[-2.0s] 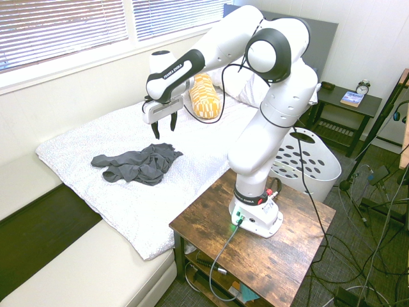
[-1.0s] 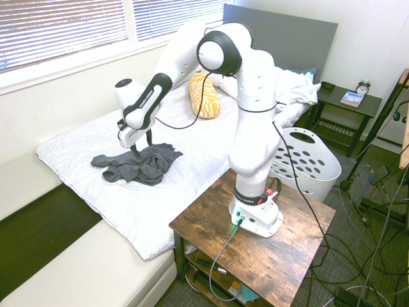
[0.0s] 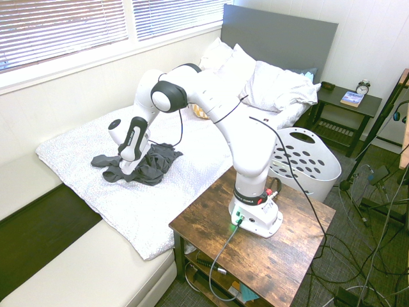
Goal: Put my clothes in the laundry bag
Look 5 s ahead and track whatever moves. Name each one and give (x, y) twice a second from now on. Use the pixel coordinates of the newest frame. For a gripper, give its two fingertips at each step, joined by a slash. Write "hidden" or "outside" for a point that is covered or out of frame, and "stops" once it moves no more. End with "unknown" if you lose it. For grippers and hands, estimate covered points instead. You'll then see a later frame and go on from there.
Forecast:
dark gray garment: (139, 164) (139, 164) (139, 164) (139, 164) (139, 164) (140, 163) (146, 148) (184, 119) (223, 100) (259, 115) (278, 128)
robot gripper: (141, 172)/(153, 161) (141, 176)/(154, 164) (145, 175)/(153, 166) (149, 171)/(152, 167) (150, 169)/(152, 168) (147, 162)/(149, 160) (152, 123)/(154, 121) (182, 70)/(183, 68) (224, 43)/(225, 42) (262, 67)/(263, 66) (284, 93)/(285, 91)

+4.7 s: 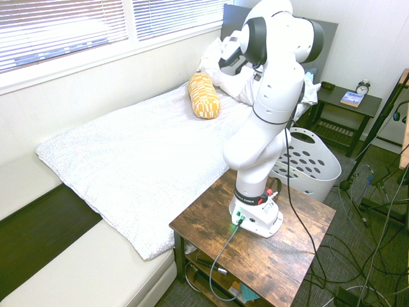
dark gray garment: (272, 120) (282, 132) (291, 145) (280, 152) hidden hidden hidden hidden hidden hidden hidden
robot gripper: (274, 75)/(275, 74) (288, 102)/(289, 100) (302, 129)/(304, 127) (298, 133)/(301, 130) (287, 139)/(292, 134) (271, 145)/(279, 138) (256, 151)/(266, 141) (253, 154)/(262, 146) (255, 156)/(260, 150) (257, 151)/(261, 147) (260, 145)/(263, 142)

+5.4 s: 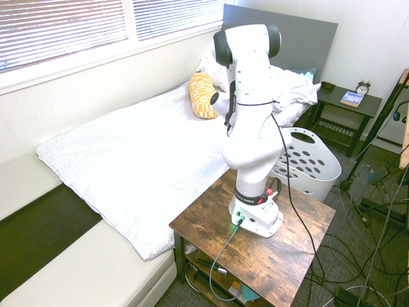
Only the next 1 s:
robot gripper: (262, 141)/(264, 139) (286, 135)/(288, 133) (286, 139)/(294, 130)

